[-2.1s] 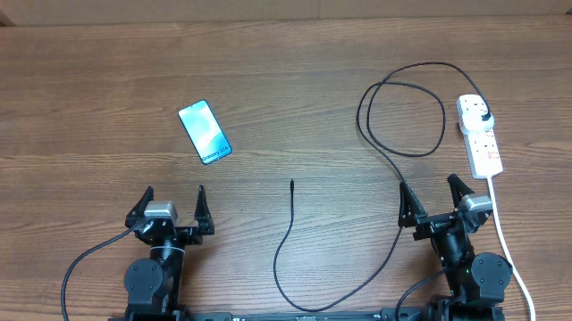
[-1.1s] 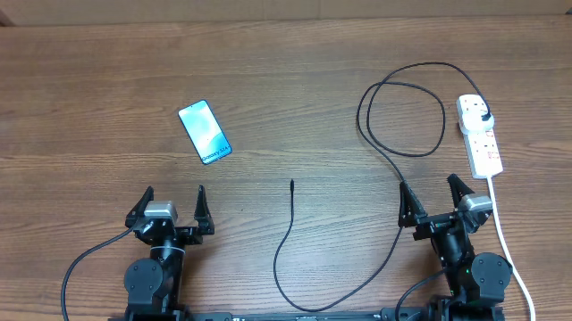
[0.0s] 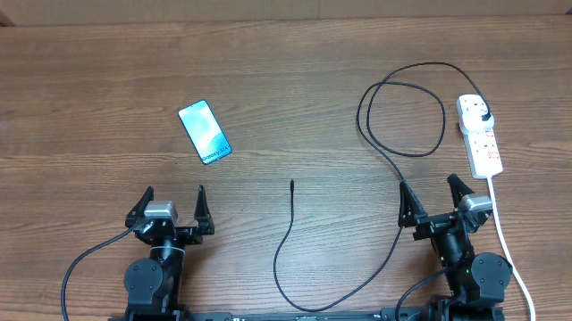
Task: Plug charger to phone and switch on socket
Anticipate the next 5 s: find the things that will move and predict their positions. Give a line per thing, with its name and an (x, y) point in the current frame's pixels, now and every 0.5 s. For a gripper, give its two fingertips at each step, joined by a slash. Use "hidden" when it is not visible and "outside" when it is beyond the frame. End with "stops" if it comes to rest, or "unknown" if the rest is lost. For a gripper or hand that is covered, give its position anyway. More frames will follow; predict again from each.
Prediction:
robot's left gripper: (153, 189)/(201, 188) (153, 189)/(201, 188) (153, 189)/(201, 188) (153, 189)/(201, 188) (153, 189)/(201, 188) (153, 189)/(201, 188) (153, 189)/(201, 188) (153, 189)/(201, 188) (149, 188)/(198, 186) (146, 166)/(195, 161) (151, 146)/(199, 139)

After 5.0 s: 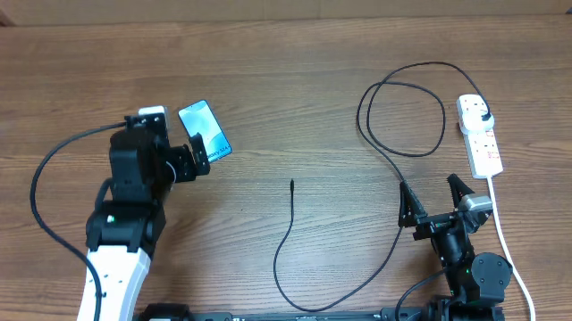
robot's left gripper: (151, 146)/(199, 139) (154, 149)/(201, 143) (149, 146)/(196, 135) (161, 153)/(200, 128) (166, 159)/(202, 131) (168, 159)/(203, 130) (171, 161)/(206, 134) (169, 151)/(203, 121) (175, 159)/(207, 130) (187, 155)/(216, 126) (187, 151)/(217, 123)

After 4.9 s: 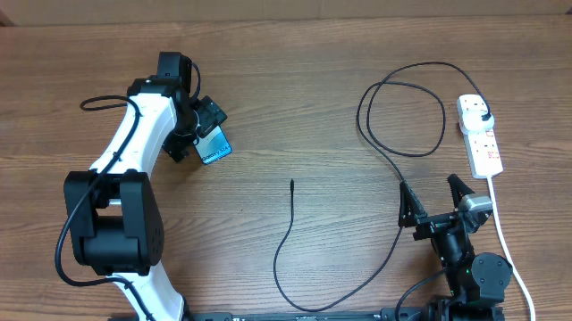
robot's left gripper: (187, 152)/(217, 124) (182, 133)/(215, 108) (186, 142)/(219, 118) (187, 138)/(219, 114) (185, 140)/(217, 117) (188, 145)/(219, 122) stops

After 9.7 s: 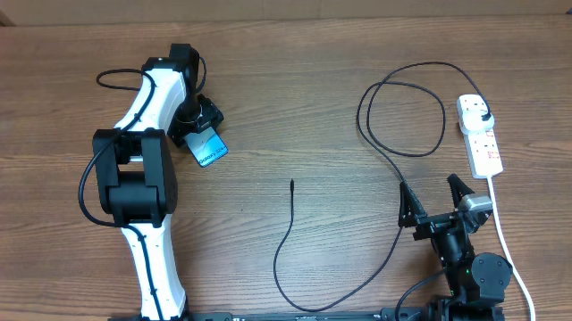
blue-screen smartphone: (200, 136) (200, 136) (200, 135) (198, 133) (213, 109) (249, 92) (264, 83) (266, 81) stops
robot's left gripper: (187, 145)/(212, 128) (188, 144)/(212, 128) (188, 144)/(212, 128) (186, 140)/(210, 124) (198, 110)/(221, 91) (249, 99)/(261, 69) (265, 89)/(270, 54) stops

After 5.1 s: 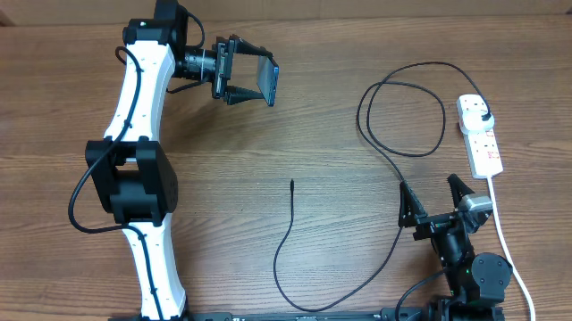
blue-screen smartphone: (267, 79) (267, 78) (267, 79) (266, 82) (265, 86) (261, 98) (258, 110) (270, 117) (287, 124) (306, 135) (322, 146)
robot's left gripper: (265, 89)/(270, 55) (265, 90)/(269, 55) (265, 91)/(269, 56) (265, 91)/(269, 56) (258, 99)/(266, 66) (250, 120)/(268, 94) (250, 122)/(268, 97) (251, 123)/(267, 97) (270, 132)/(287, 106) (300, 146)/(316, 121) (316, 155)/(330, 128)
robot's right gripper: (406, 183)/(450, 176) (406, 183)/(450, 176) (406, 183)/(450, 176) (406, 183)/(450, 176) (406, 183)/(450, 176) (402, 184)/(443, 176) (397, 162)/(433, 163) (362, 126)/(369, 139) (327, 136)/(339, 152) stops

